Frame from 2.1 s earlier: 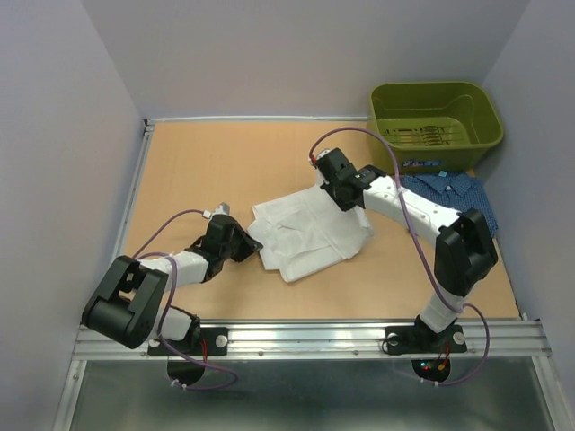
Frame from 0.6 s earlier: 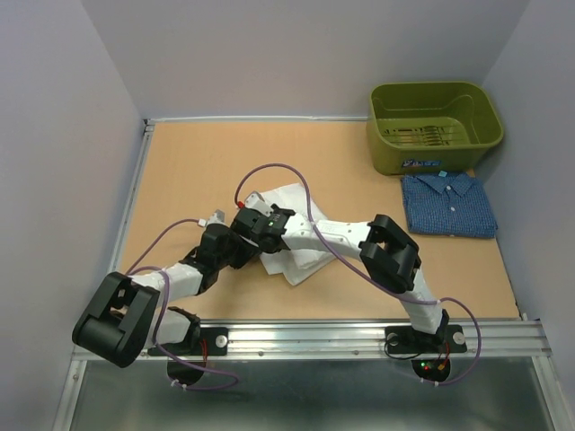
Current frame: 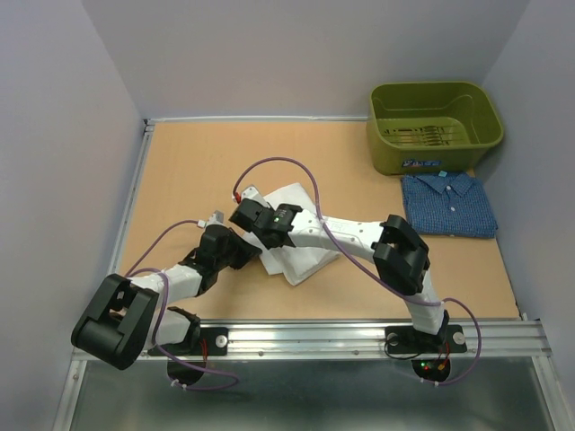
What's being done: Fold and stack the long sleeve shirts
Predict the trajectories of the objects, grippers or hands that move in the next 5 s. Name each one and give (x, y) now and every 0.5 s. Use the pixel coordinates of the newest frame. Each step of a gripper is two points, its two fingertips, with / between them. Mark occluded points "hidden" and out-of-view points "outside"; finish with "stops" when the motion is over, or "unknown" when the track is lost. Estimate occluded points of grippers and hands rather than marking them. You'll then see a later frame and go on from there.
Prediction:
robot's left gripper: (260, 250)/(260, 250) (260, 250)/(260, 250) (260, 250)/(260, 250) (260, 250)/(260, 250) (260, 250)/(260, 250) (242, 236)/(253, 226) (270, 209)/(271, 208) (270, 222)/(270, 222) stops
robot's right gripper: (274, 234)/(280, 229) (271, 242)/(280, 234) (278, 238)/(278, 238) (273, 238)/(273, 238) (273, 247)/(275, 245) (282, 212)/(295, 206) (313, 209)/(321, 208) (317, 246)/(322, 248) (321, 240)/(326, 241) (281, 264)/(285, 264) (290, 273)/(295, 273)

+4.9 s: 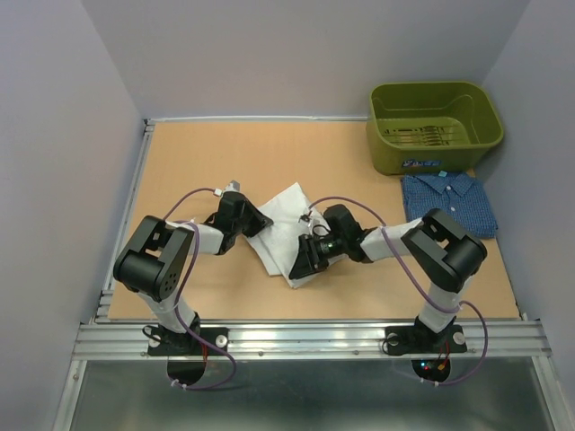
robot's left gripper: (270, 221)/(270, 221) (270, 220)/(270, 220) (270, 221)/(270, 221) (270, 221)/(270, 221) (270, 221)/(270, 221) (270, 221)/(270, 221) (270, 221)/(270, 221) (270, 221)/(270, 221) (270, 222)/(270, 222) (256, 221)/(264, 216) (241, 220)/(254, 212)
robot's right gripper: (288, 277)/(293, 277) (309, 253)/(314, 253) (310, 241)/(316, 241) (276, 222)/(283, 223) (301, 214)/(307, 217) (305, 213)/(311, 217) (279, 193)/(286, 195) (281, 199)/(287, 203) (289, 191)/(295, 196) (307, 178)/(316, 181) (332, 226)/(342, 226)

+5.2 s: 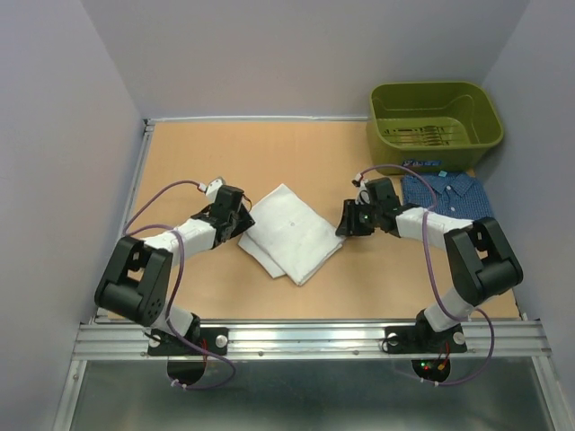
white long sleeve shirt: (291, 235) (285, 236) (267, 234) (268, 234) (269, 232) (269, 230) (271, 230) (271, 231) (274, 229) stops
robot's left gripper: (240, 227)/(250, 220) (245, 214)/(250, 211) (238, 188)/(257, 183) (242, 234)/(251, 229) (246, 260)/(248, 259) (234, 245)/(236, 242) (229, 216)/(237, 211) (222, 224)/(230, 218) (230, 235)/(236, 231) (235, 212)/(260, 204) (301, 233)/(323, 247)
robot's right gripper: (336, 233)/(344, 233) (330, 255)/(330, 255) (301, 275)/(315, 271) (294, 200)/(305, 199) (297, 198)/(306, 199) (311, 219)/(313, 219) (313, 248)/(321, 248) (291, 197)/(300, 197) (301, 201)/(309, 203) (318, 176)/(340, 177) (362, 199)/(391, 204)

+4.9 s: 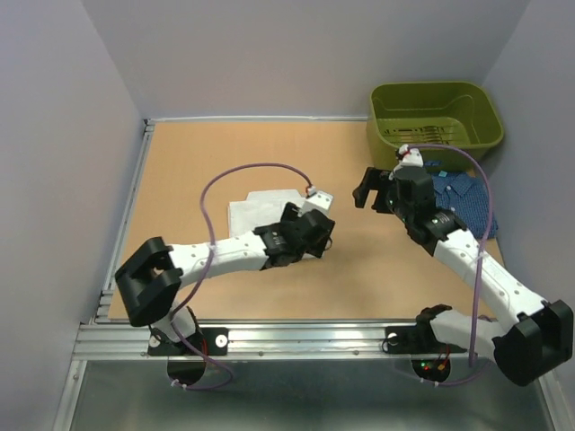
white long sleeve shirt: (275, 227) (275, 227) (275, 227) (272, 225) (273, 226) (273, 226) (274, 228) (272, 231) (274, 239) (296, 225) (356, 166)
robot's left gripper: (293, 227)/(317, 238) (309, 242)/(321, 255) (316, 248)/(326, 260) (317, 251)/(317, 251) (317, 246)/(317, 246) (316, 247)/(316, 247) (317, 246)/(317, 246) (316, 250)/(316, 250) (280, 209)/(303, 217) (192, 185)/(222, 177) (178, 190)/(207, 180)
robot's right gripper: (357, 190)/(385, 194) (368, 221)/(394, 229) (366, 223)/(393, 231) (364, 225)/(390, 235) (338, 231)/(361, 242) (314, 222)/(329, 235) (301, 219)/(311, 230) (297, 229)/(298, 230) (300, 232)/(300, 232) (321, 218)/(321, 218) (363, 155)/(363, 155)

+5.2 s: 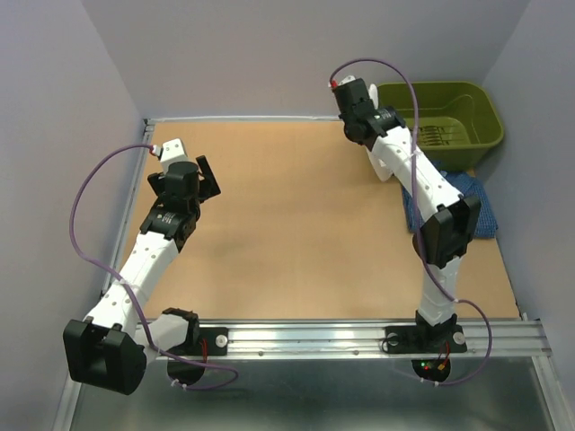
white long sleeve shirt: (381, 142) (334, 194) (311, 218) (311, 218) (309, 219) (308, 219) (297, 222) (286, 220) (279, 220) stops
robot's left gripper: (177, 190)/(207, 180) (169, 191)/(198, 178) (162, 193)/(191, 178) (177, 198)/(205, 184) (246, 236)/(269, 226) (262, 239)/(277, 230) (259, 236)/(259, 236) (249, 234)/(249, 234) (225, 231)/(239, 222) (251, 234)/(261, 229) (250, 257)/(253, 254)
robot's right gripper: (377, 130)/(377, 130) (315, 201)/(315, 201) (290, 234)/(291, 228) (277, 250)/(288, 231) (329, 212)/(353, 204) (327, 211)/(350, 208) (326, 202)/(344, 203) (321, 223)/(326, 225) (330, 217)/(342, 220) (345, 205)/(362, 205) (346, 210)/(363, 211)

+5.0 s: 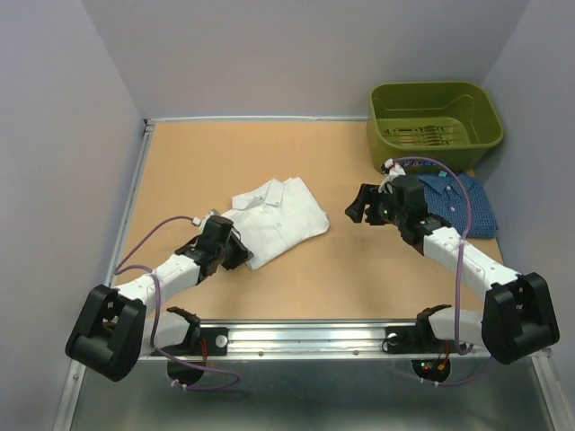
white long sleeve shirt: (276, 221) (276, 221) (274, 221) (262, 220) (249, 221) stops
blue checked shirt: (448, 206) (448, 206) (448, 206) (435, 212) (408, 224) (384, 238) (379, 241) stops
robot's left gripper: (247, 256)/(251, 253) (233, 235)/(253, 221) (250, 224)/(272, 215) (233, 222)/(256, 215) (216, 213)/(240, 205) (188, 231)/(212, 217) (192, 249)/(211, 233) (202, 241)/(211, 233) (208, 237)/(209, 236) (209, 236)/(209, 236) (223, 234)/(223, 234)
robot's right gripper: (346, 210)/(363, 211) (362, 209)/(385, 211) (415, 202)/(438, 213) (405, 220)/(418, 226) (345, 240)/(357, 244) (325, 238)/(344, 240) (308, 214)/(327, 214) (296, 210)/(314, 211) (284, 207)/(298, 209) (281, 210)/(283, 210) (291, 211)/(291, 211)

